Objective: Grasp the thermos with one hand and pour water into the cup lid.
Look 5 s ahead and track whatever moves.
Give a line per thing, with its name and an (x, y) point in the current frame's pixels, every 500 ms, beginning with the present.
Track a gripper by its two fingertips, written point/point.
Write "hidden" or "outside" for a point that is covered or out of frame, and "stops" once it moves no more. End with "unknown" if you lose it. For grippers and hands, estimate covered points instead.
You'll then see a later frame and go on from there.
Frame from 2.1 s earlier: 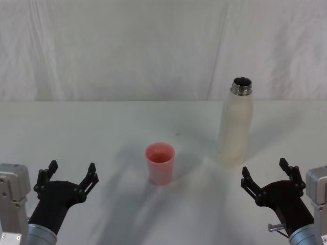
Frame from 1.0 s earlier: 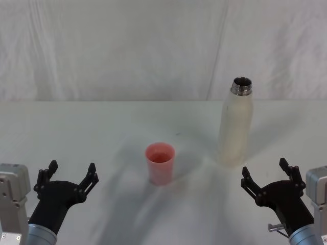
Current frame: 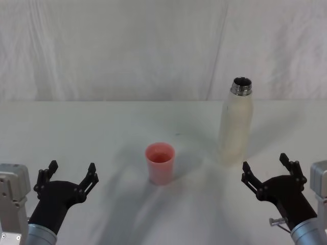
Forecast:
robot's right gripper: (245, 157)/(281, 150) (243, 143)/(278, 135) (241, 130)/(275, 121) (237, 112)/(271, 105) (230, 102)/(263, 95) (227, 106)/(259, 98) (226, 107)/(257, 101) (228, 108)/(259, 103) (226, 108)/(257, 104) (224, 109)/(255, 105) (222, 109)/(252, 105)

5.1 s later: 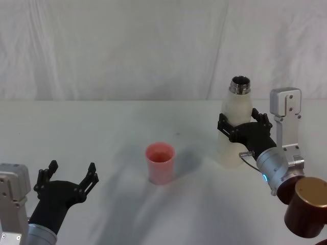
cream thermos bottle: (235, 123) (235, 122) (235, 122) (236, 122) (237, 122) (237, 122) (237, 122) (239, 113) (244, 105) (238, 107) (227, 112)
robot's right gripper: (221, 109)/(252, 106) (219, 111)/(250, 107) (220, 111)/(250, 107) (222, 108)/(252, 104) (222, 108)/(251, 105) (222, 108)/(251, 105) (222, 108)/(251, 105) (224, 100)/(253, 95) (225, 96)/(255, 83) (218, 102)/(244, 81) (205, 112)/(228, 87)

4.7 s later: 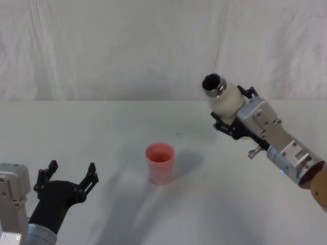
cream thermos bottle: (234, 108) (222, 114) (216, 117) (214, 120) (213, 123) (211, 123) (210, 123) (209, 123) (209, 121) (209, 119) (209, 118)
robot's right gripper: (212, 106)/(237, 83) (201, 116)/(222, 90) (196, 119)/(213, 92) (193, 122)/(208, 95) (193, 132)/(205, 105) (193, 134)/(204, 107) (190, 133)/(200, 106) (190, 131)/(199, 104) (191, 129)/(199, 103) (191, 128)/(199, 101) (192, 126)/(199, 100)

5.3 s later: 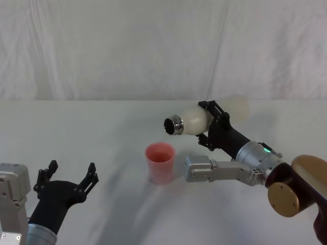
cream thermos bottle: (209, 116) (209, 114) (210, 113) (210, 113) (210, 112) (211, 111) (210, 110) (209, 108) (208, 107) stops
robot's right gripper: (191, 125)/(198, 99) (192, 124)/(198, 98) (192, 123)/(198, 97) (192, 123)/(197, 97) (193, 122)/(197, 96) (194, 122)/(197, 96) (193, 121)/(196, 96) (192, 120)/(195, 95) (191, 119)/(194, 94) stops

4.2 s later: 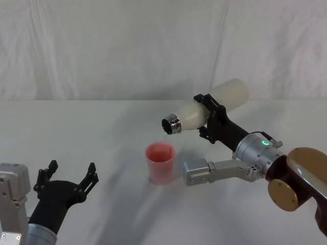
cream thermos bottle: (207, 107) (207, 106) (207, 106) (207, 106) (208, 106) (208, 106) (208, 106) (208, 106) (208, 109) (209, 112) (216, 110)
robot's right gripper: (191, 118)/(193, 93) (191, 118)/(193, 93) (191, 117)/(193, 92) (191, 117)/(193, 92) (192, 118)/(194, 93) (192, 118)/(194, 93) (192, 118)/(194, 93) (191, 118)/(193, 93) (192, 119)/(196, 93) (189, 124)/(196, 97) (195, 113)/(213, 86)

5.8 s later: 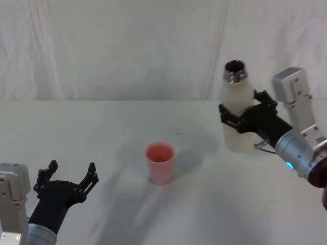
cream thermos bottle: (239, 107) (249, 109) (248, 114) (240, 119) (232, 125) (228, 127) (225, 130) (223, 133) stops
robot's right gripper: (220, 100)/(248, 86) (235, 94)/(264, 87) (232, 102)/(261, 96) (225, 110)/(254, 103) (217, 112)/(244, 105) (212, 115)/(239, 108) (210, 118)/(237, 110) (208, 121)/(235, 113) stops

